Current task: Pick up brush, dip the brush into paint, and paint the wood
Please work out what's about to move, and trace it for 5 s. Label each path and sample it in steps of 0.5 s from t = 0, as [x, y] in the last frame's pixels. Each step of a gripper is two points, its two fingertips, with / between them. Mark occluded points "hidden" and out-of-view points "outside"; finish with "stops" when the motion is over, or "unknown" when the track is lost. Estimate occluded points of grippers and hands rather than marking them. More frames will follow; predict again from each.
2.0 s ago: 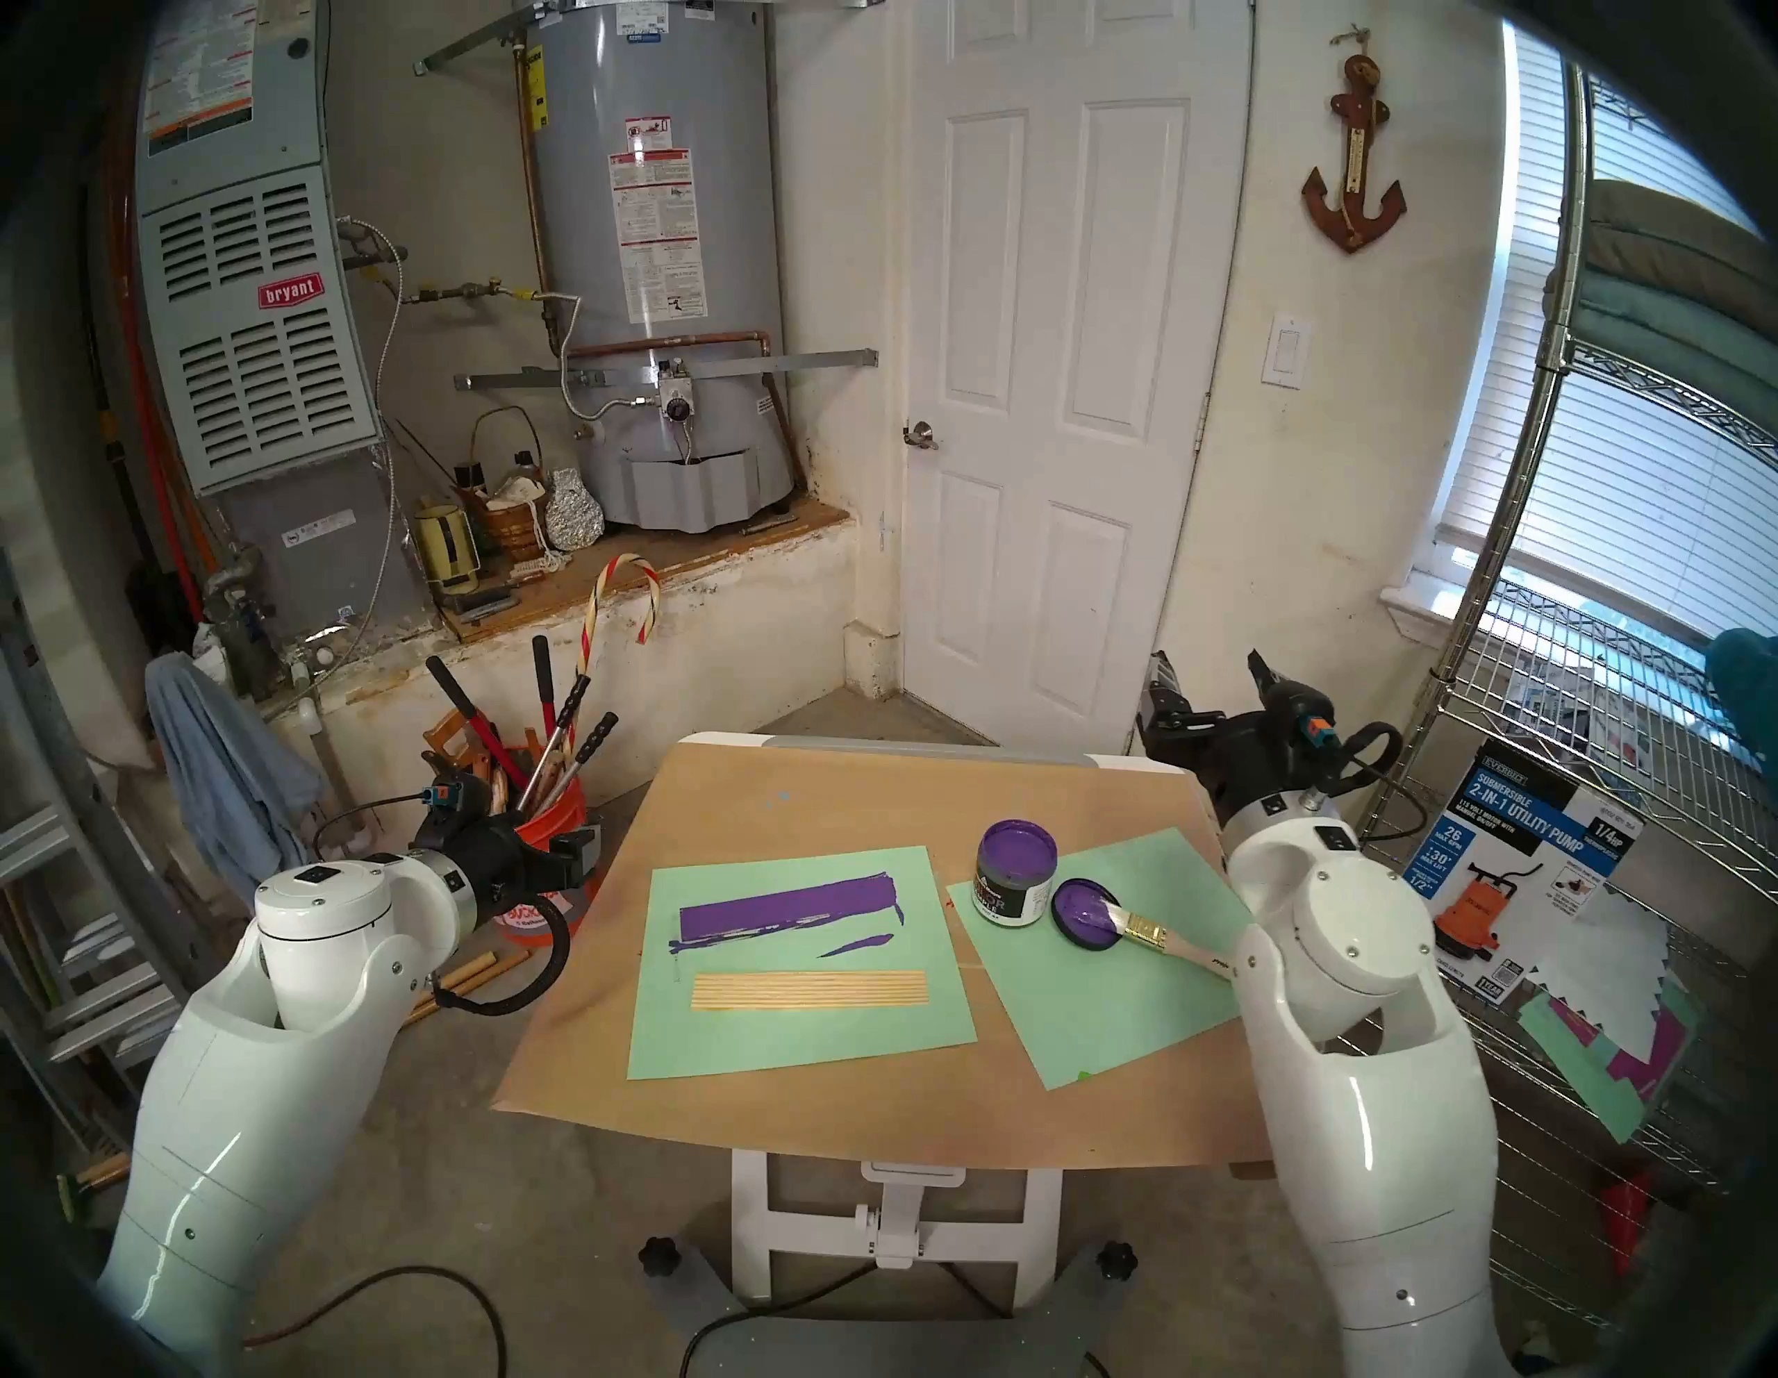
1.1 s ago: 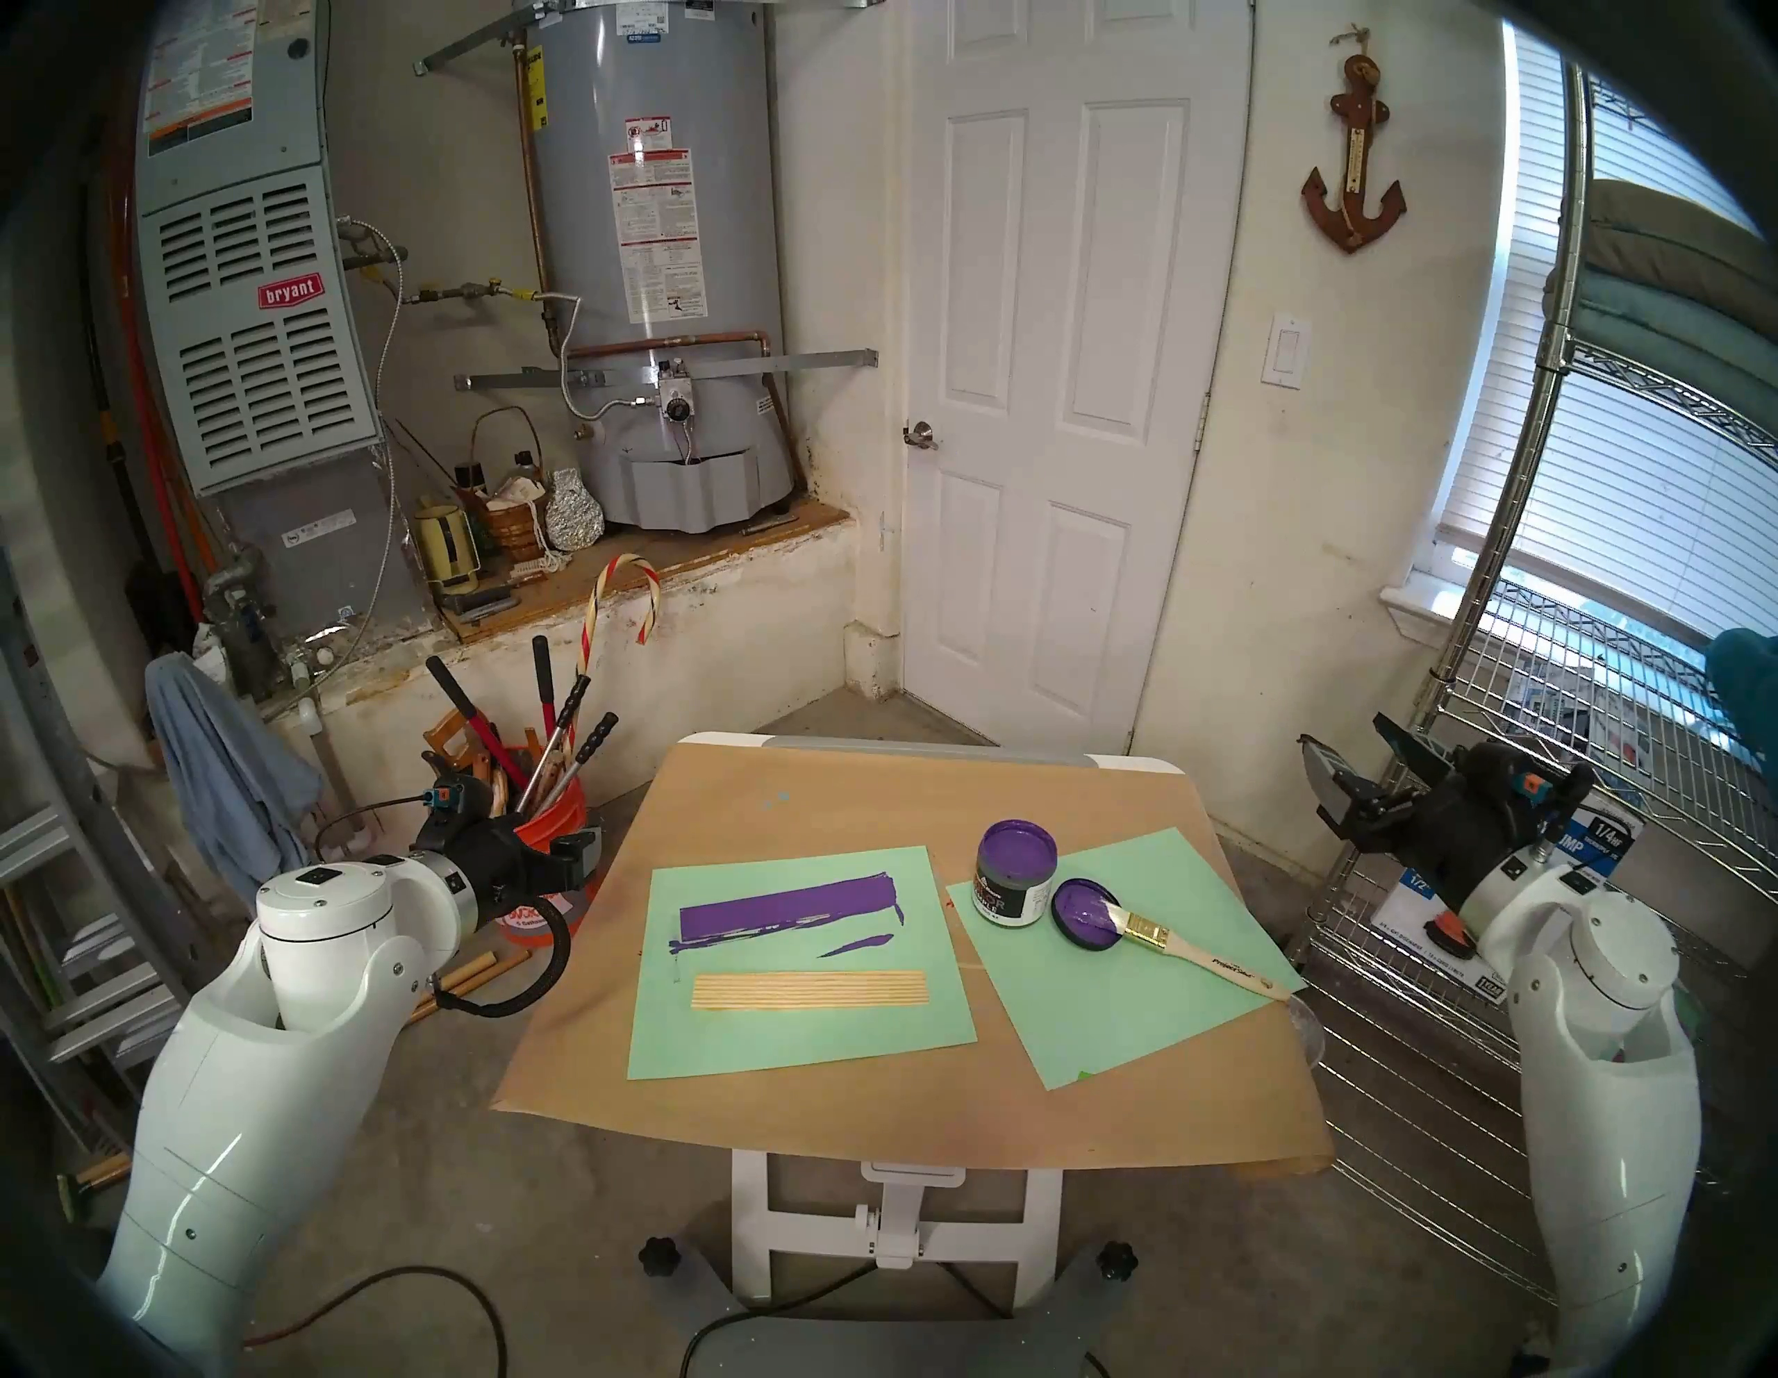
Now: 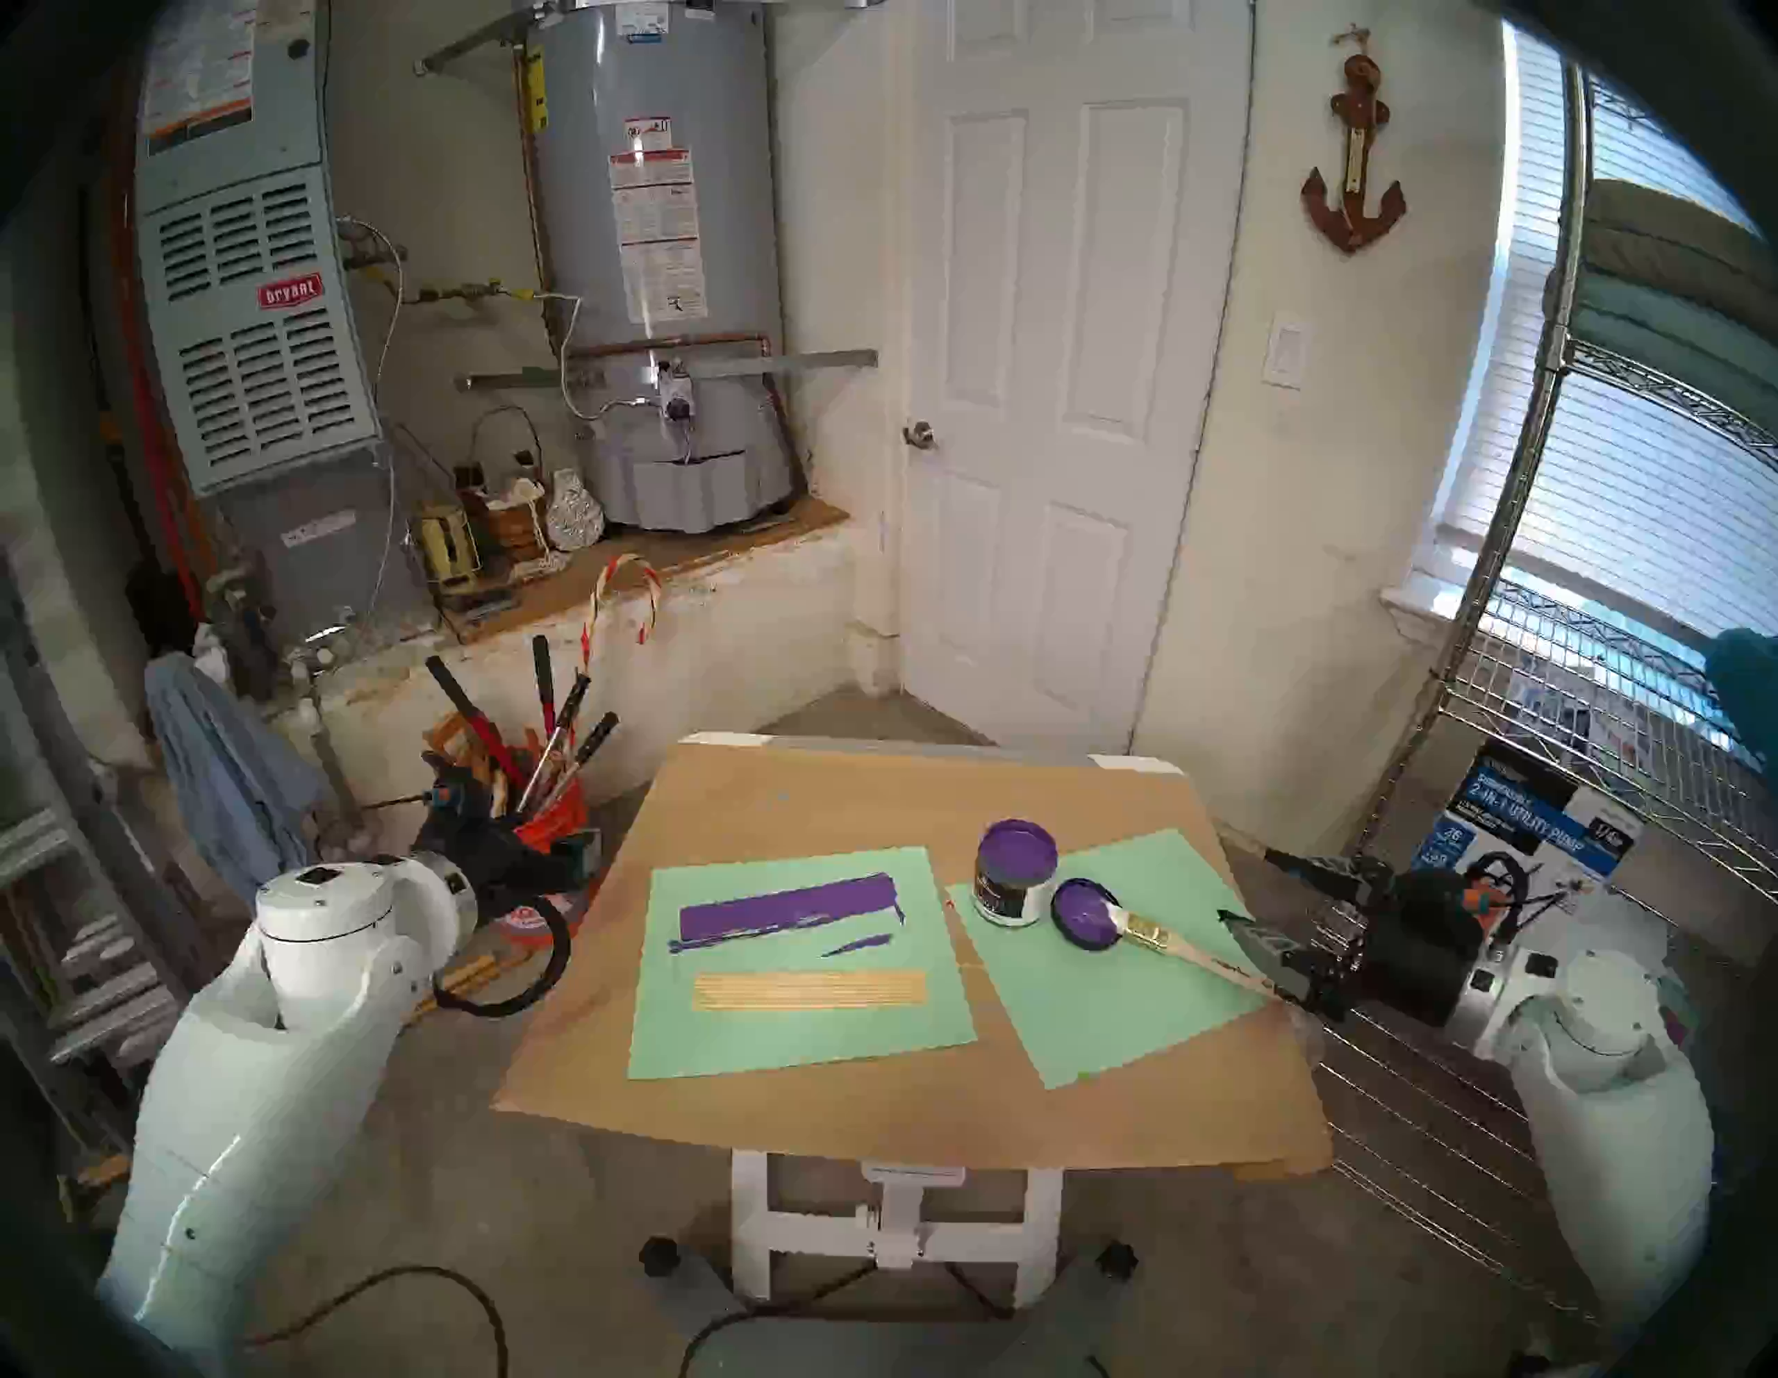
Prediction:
robot's right gripper: [1267, 864]/[1221, 919] [1238, 899]/[1195, 961] [1224, 911]/[1180, 968] [1214, 917]/[1169, 974] [1216, 928]/[1169, 979] [1201, 938]/[1156, 987] [1194, 932]/[1154, 975] [1190, 937]/[1168, 961] [1183, 941]/[1170, 957] [1184, 941]/[1174, 955] [1184, 932]/[1179, 942]

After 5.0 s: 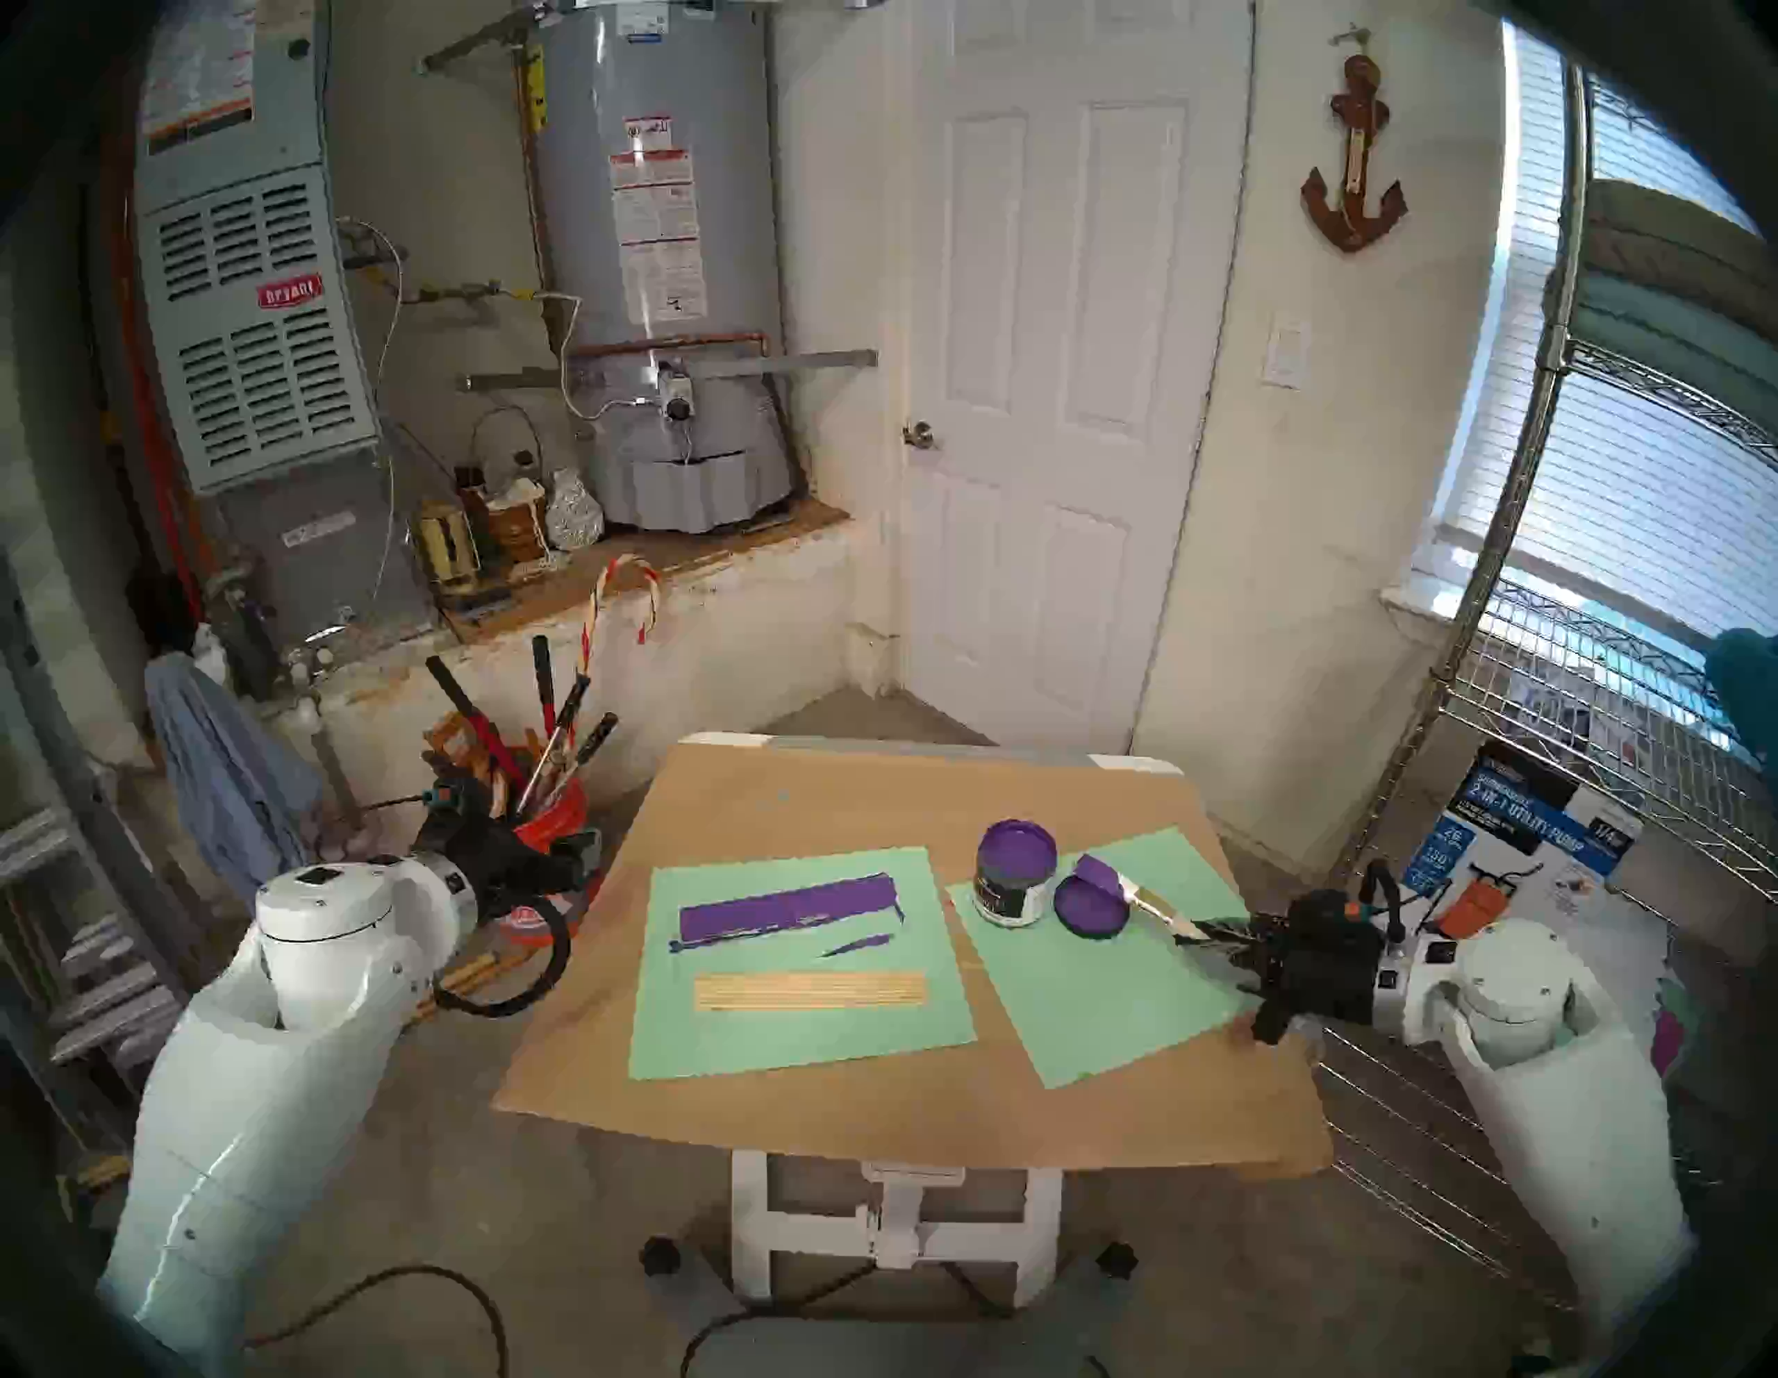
wooden-handled paintbrush: [1181, 925] [1203, 907] [1231, 913] [1245, 937] [1251, 943] [1252, 947] [1247, 956] [1245, 958] stops
robot's right gripper: [1184, 932]/[1179, 942] [1202, 915]/[1199, 922] [1244, 927]/[1242, 934] [1256, 950]/[1253, 958] [1265, 951]/[1263, 959] [1267, 955]/[1264, 965] [1264, 964]/[1261, 977] stops

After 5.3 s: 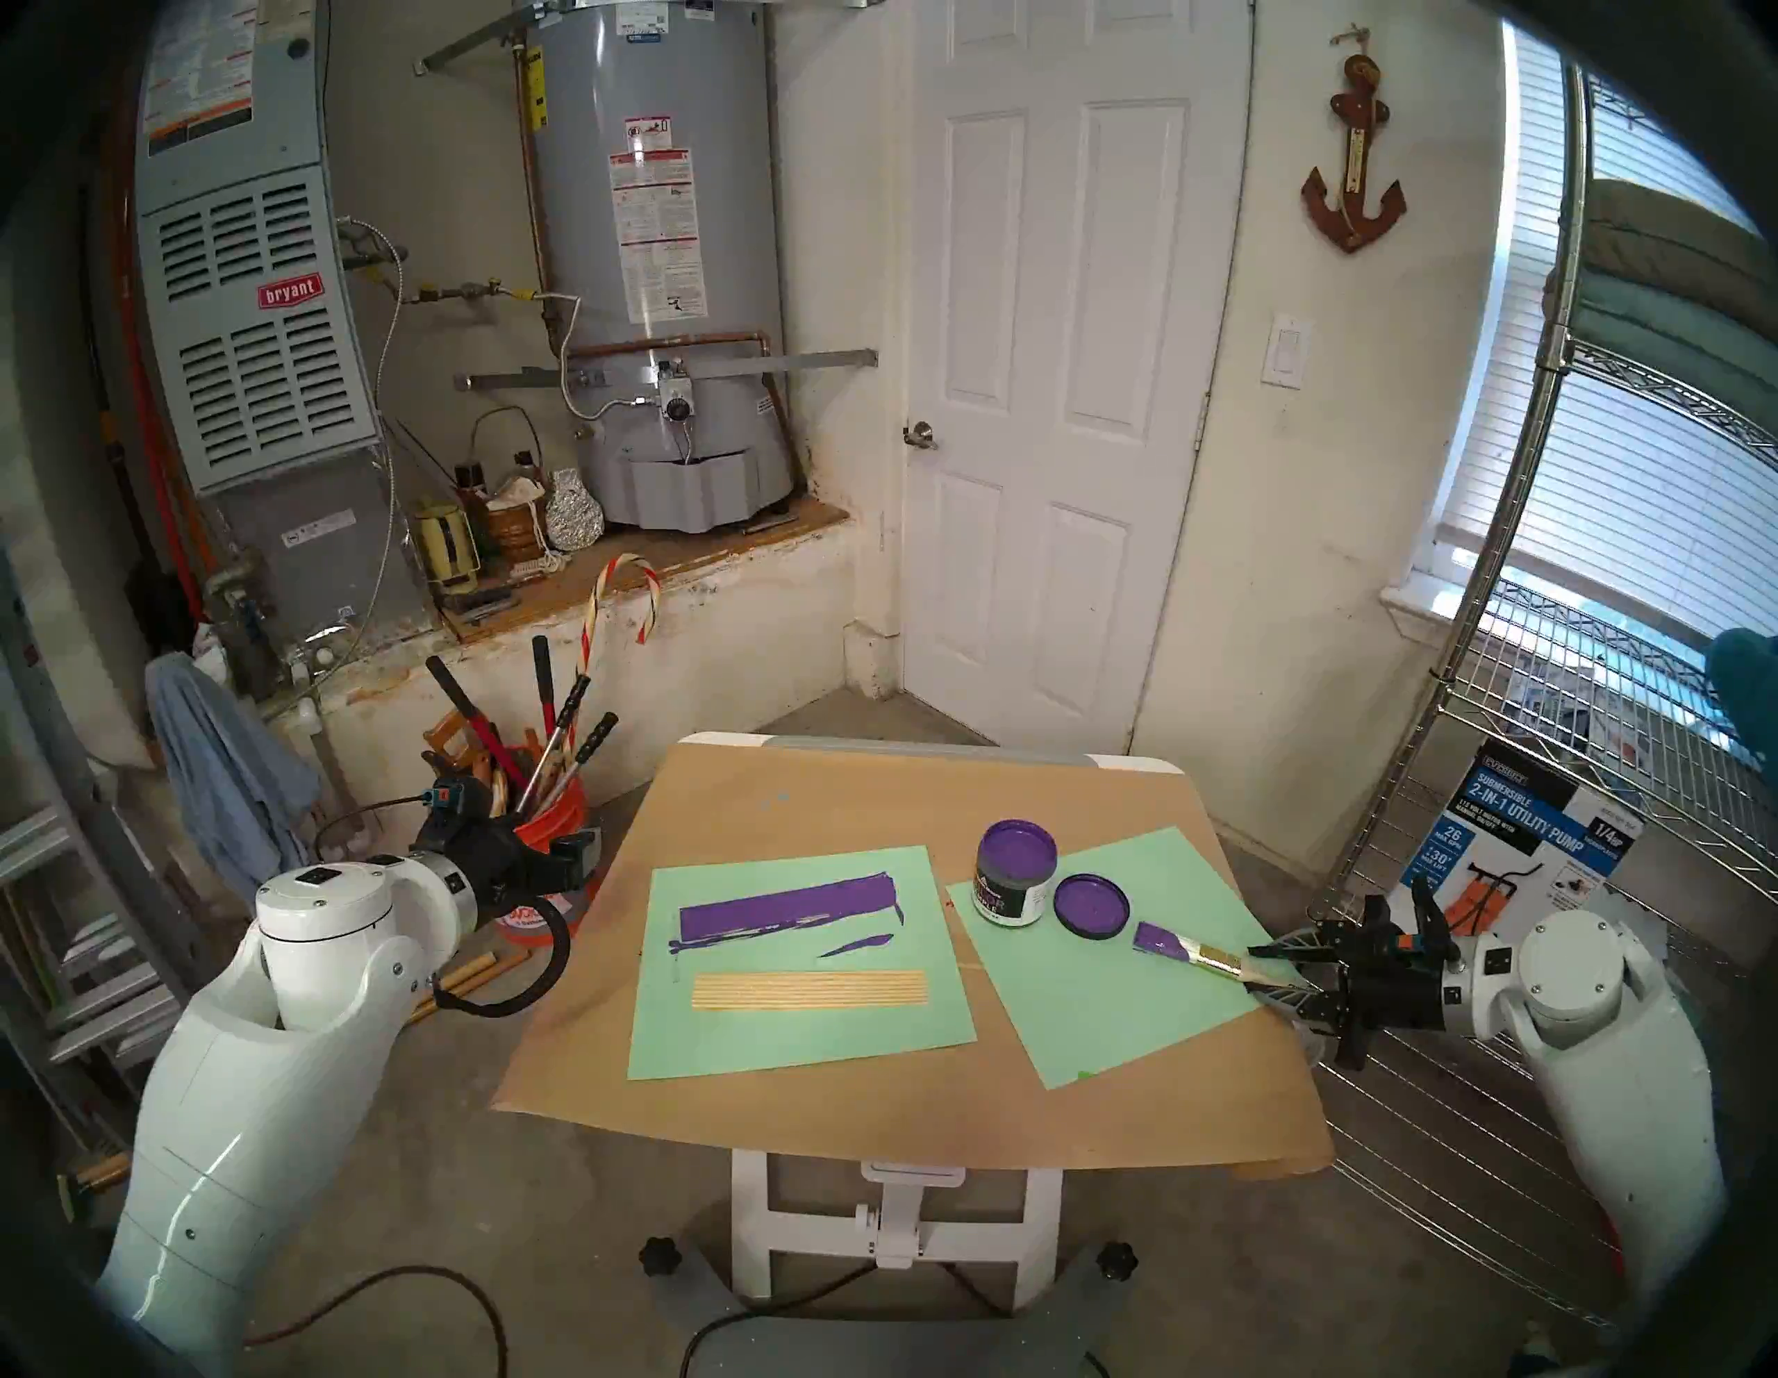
robot's right gripper: [1257, 953]/[1248, 988] [1258, 951]/[1247, 990] [1256, 925]/[1240, 965] [1355, 838]/[1316, 870] [1439, 905]/[1408, 904] [1433, 993]/[1409, 963] [1424, 1032]/[1404, 985] [1399, 1028]/[1383, 975] [1392, 1036]/[1378, 983] [1381, 1042]/[1368, 988] [1386, 1056]/[1366, 1000]

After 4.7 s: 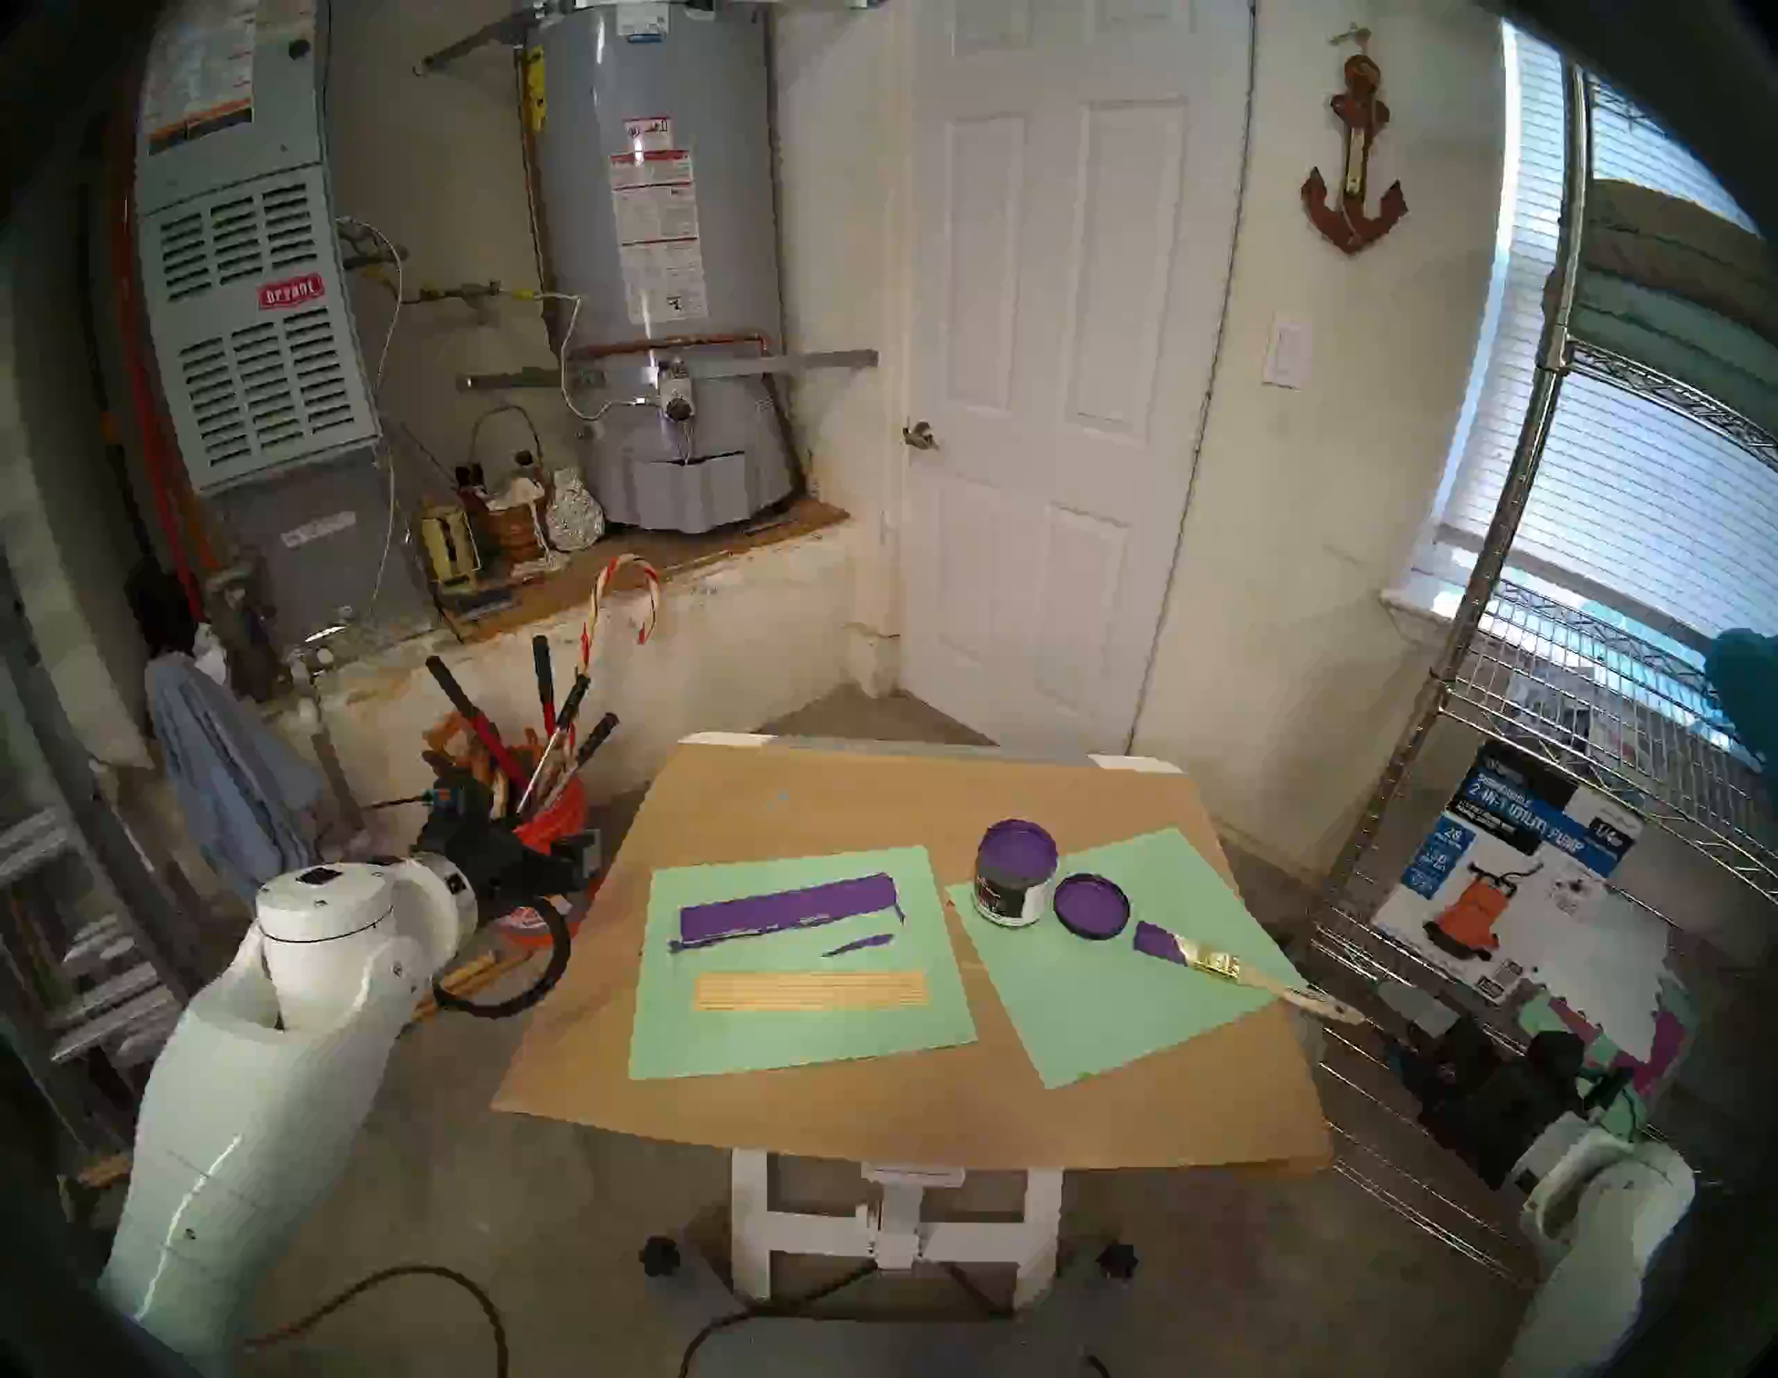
robot's right gripper: [1384, 1046]/[1370, 991] [1386, 1056]/[1365, 1000] [1384, 1052]/[1364, 996] [1380, 1058]/[1361, 1002] [1380, 1085]/[1368, 1026] [1348, 1078]/[1337, 1023] [1327, 1068]/[1317, 1016] [1324, 1037]/[1314, 984] [1316, 1033]/[1307, 978] stops

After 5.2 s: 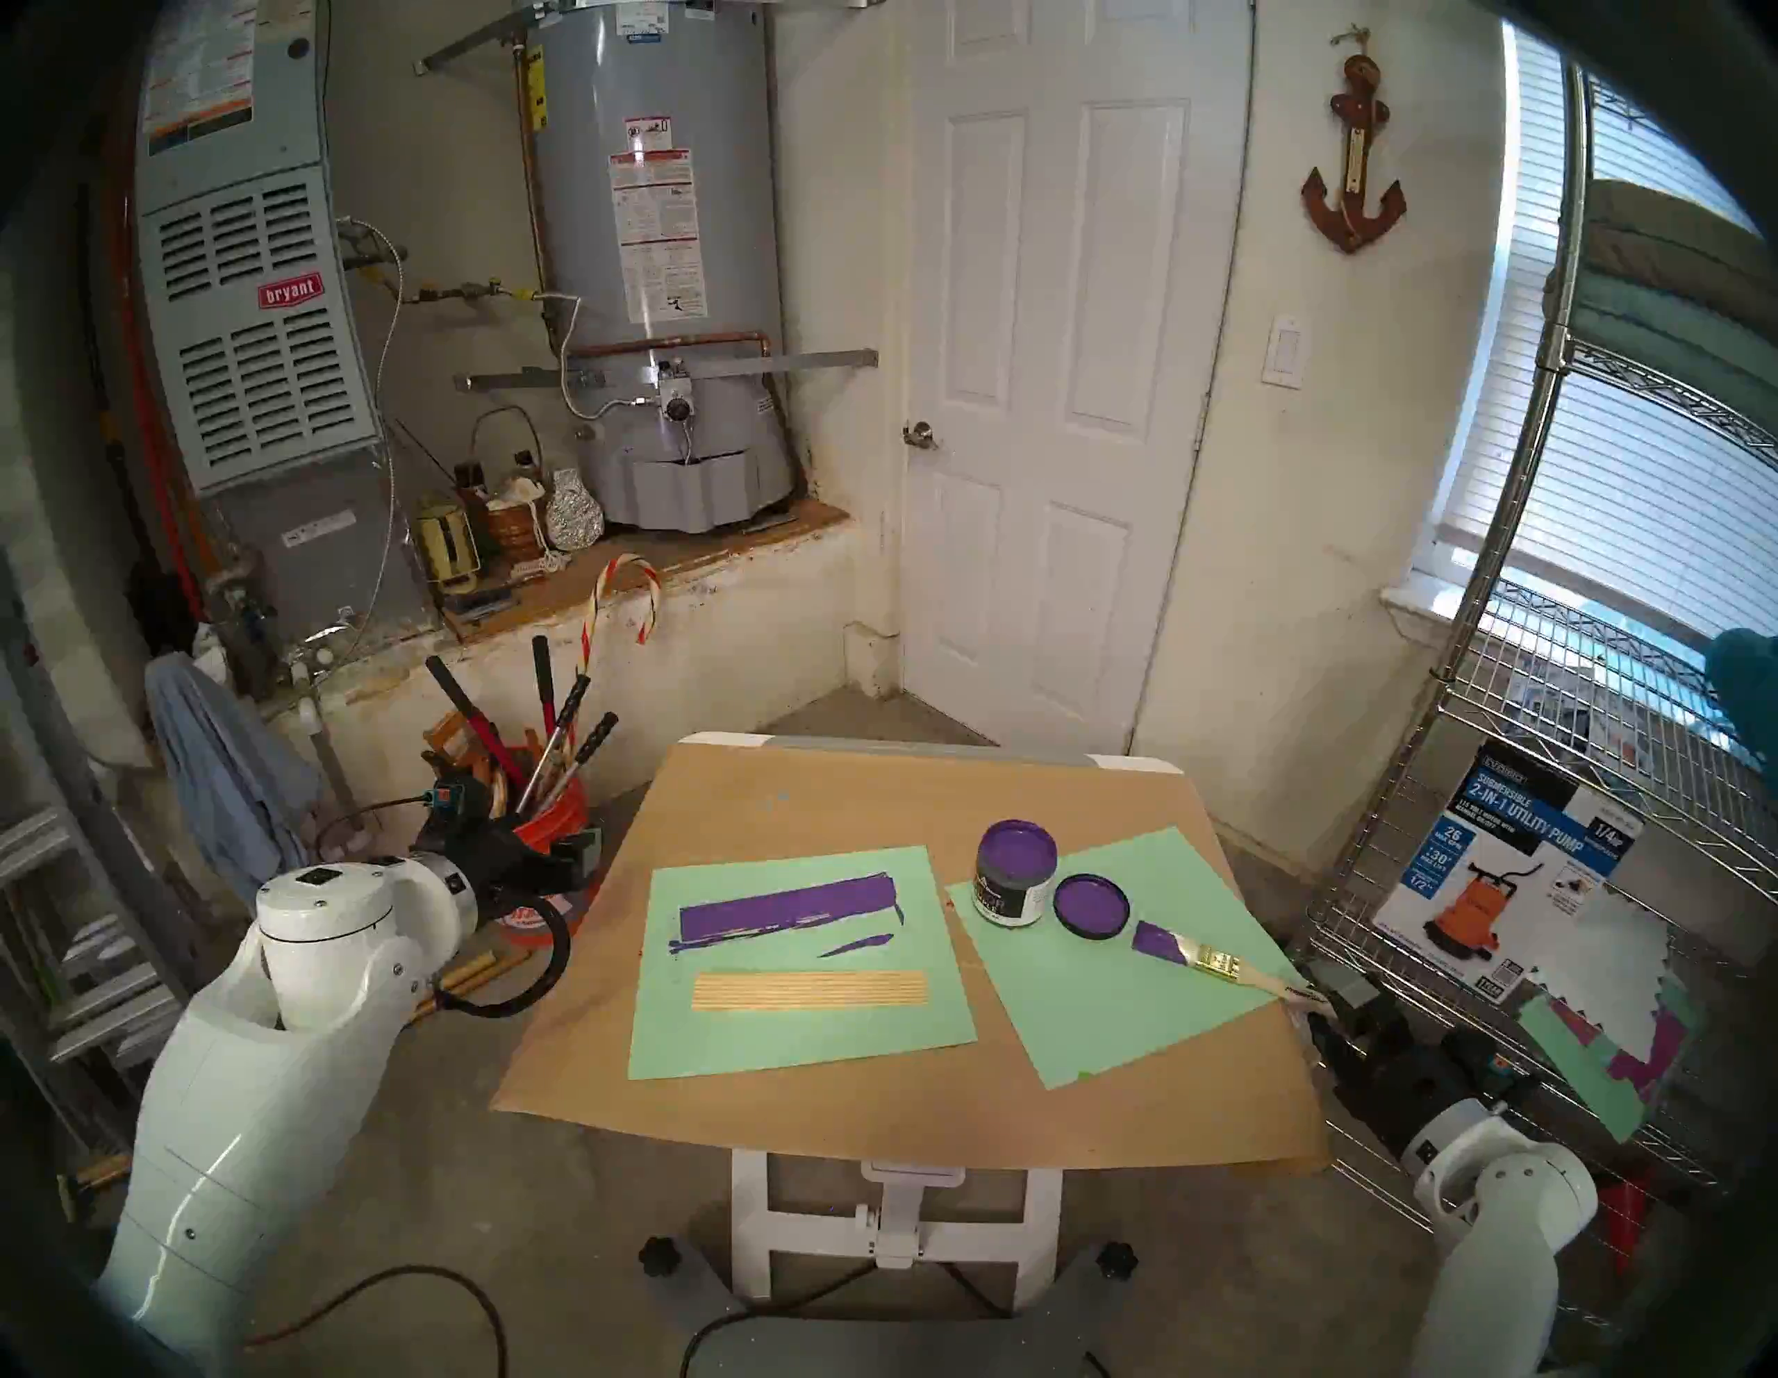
wooden-handled paintbrush: [1242, 972] [1242, 972] [1242, 972] [1242, 972] [1242, 971] [1244, 970] [1252, 974] [1282, 937] [1307, 876] [1256, 823] [1206, 770]
robot's right gripper: [1310, 1021]/[1303, 965] [1312, 1016]/[1304, 959] [1314, 1010]/[1304, 953] [1313, 1006]/[1303, 954] [1312, 998]/[1306, 963] [1315, 987]/[1312, 968] [1331, 974]/[1330, 971] [1350, 941]/[1349, 939] [1419, 838]/[1418, 836] [1390, 743]/[1389, 741] [1284, 718]/[1282, 717]

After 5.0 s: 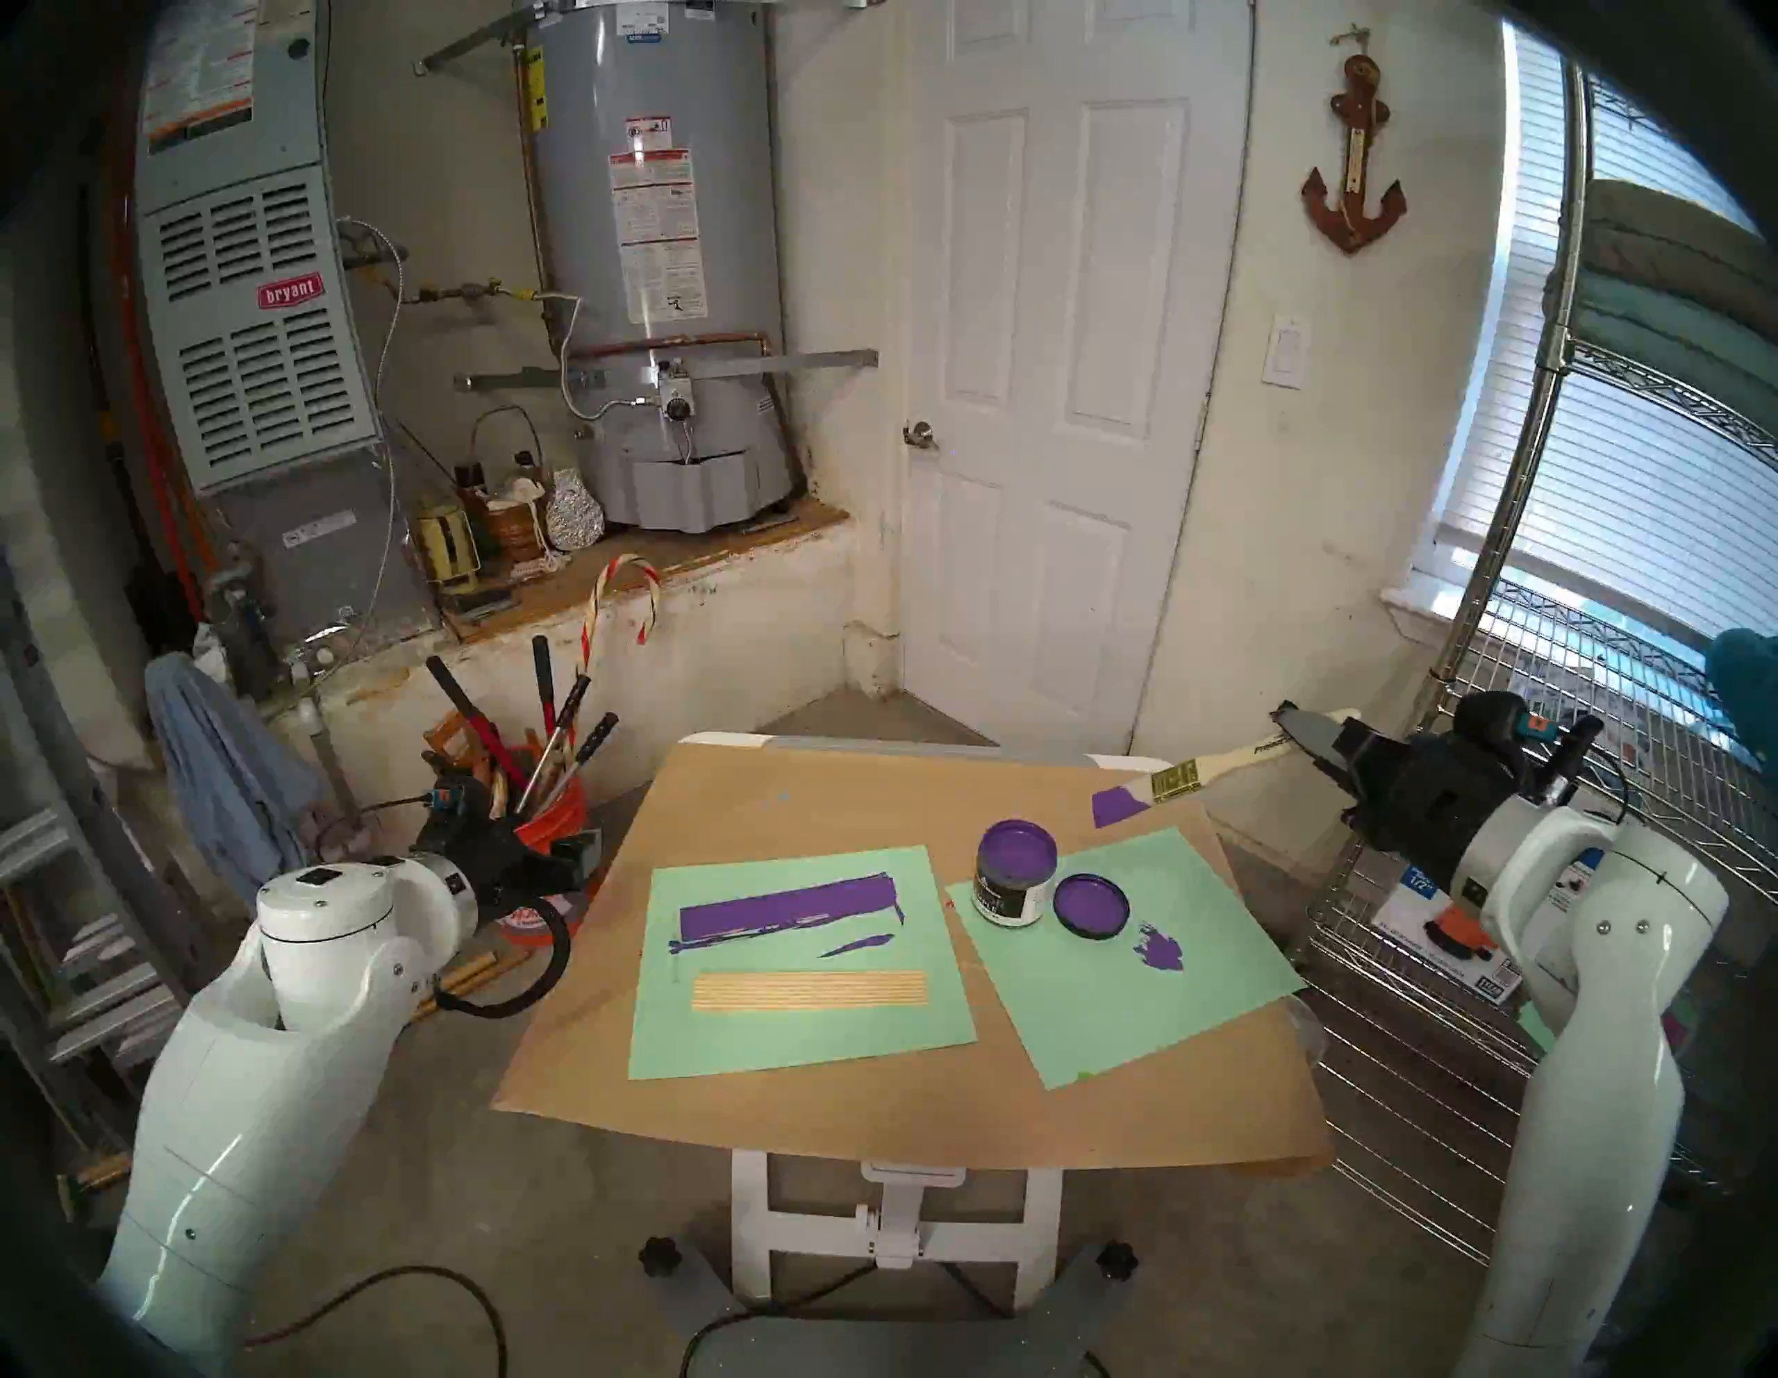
wooden-handled paintbrush: [1206, 770] [1175, 792] [1145, 814] [1126, 809] [1099, 802] [1090, 805] [1091, 805] [1077, 813] stops
robot's right gripper: [1284, 718]/[1282, 717] [1243, 726]/[1240, 724] [1200, 757]/[1198, 756] [1185, 751]/[1182, 750] [1154, 742]/[1152, 741] [1147, 739]/[1144, 738] [1145, 743]/[1143, 742] [1127, 761]/[1124, 760] [1127, 767]/[1125, 766] [1141, 746]/[1139, 745] [1126, 746]/[1124, 745]

